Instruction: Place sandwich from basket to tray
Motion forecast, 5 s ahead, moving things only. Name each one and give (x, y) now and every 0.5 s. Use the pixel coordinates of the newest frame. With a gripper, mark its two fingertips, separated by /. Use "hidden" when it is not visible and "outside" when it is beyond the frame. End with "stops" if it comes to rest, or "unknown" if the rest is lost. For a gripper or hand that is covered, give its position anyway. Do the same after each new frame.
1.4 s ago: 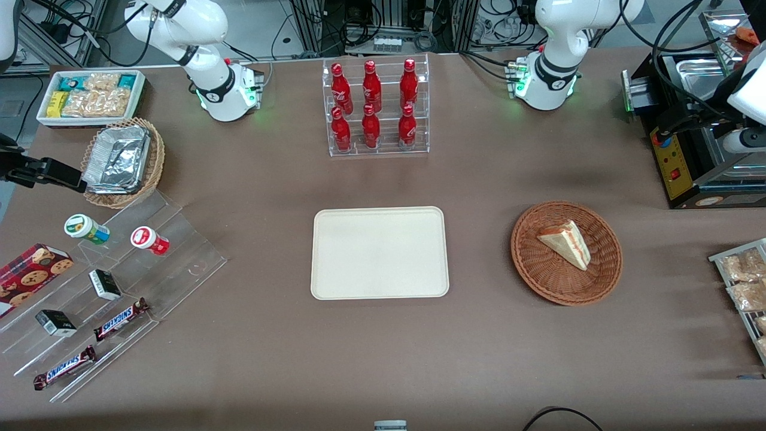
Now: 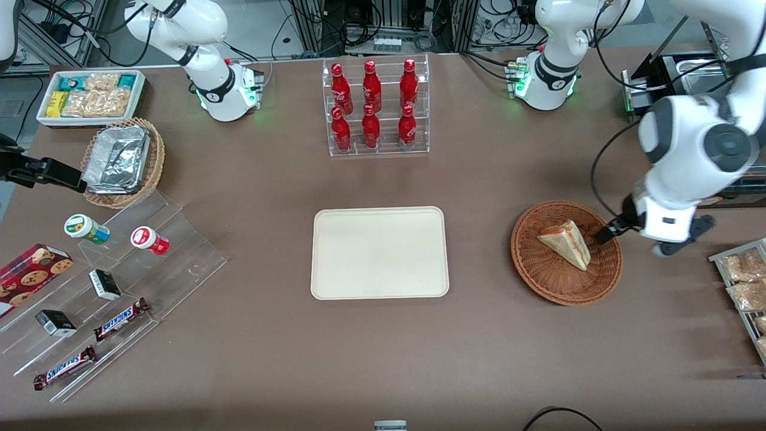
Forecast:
triangular sandwich: (566, 243) (566, 243) (566, 243) (568, 243) (575, 243) (534, 232) (460, 239) (397, 241) (387, 242) (381, 243) (378, 243)
gripper: (600, 240)/(628, 220) (562, 243)/(585, 223) (558, 243)/(580, 223) (558, 240)/(572, 228) (572, 234)/(577, 229) (535, 216)/(542, 212) (450, 216)/(458, 214) (392, 219)/(399, 218) (379, 228)/(385, 228) (372, 232)/(387, 232) (370, 230)/(405, 227)

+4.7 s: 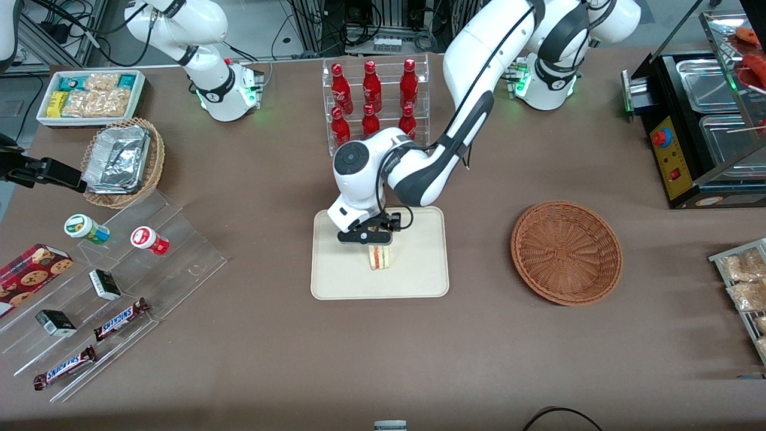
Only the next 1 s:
gripper: (365, 234)/(391, 234) (406, 217)/(445, 209) (529, 178)/(577, 164)

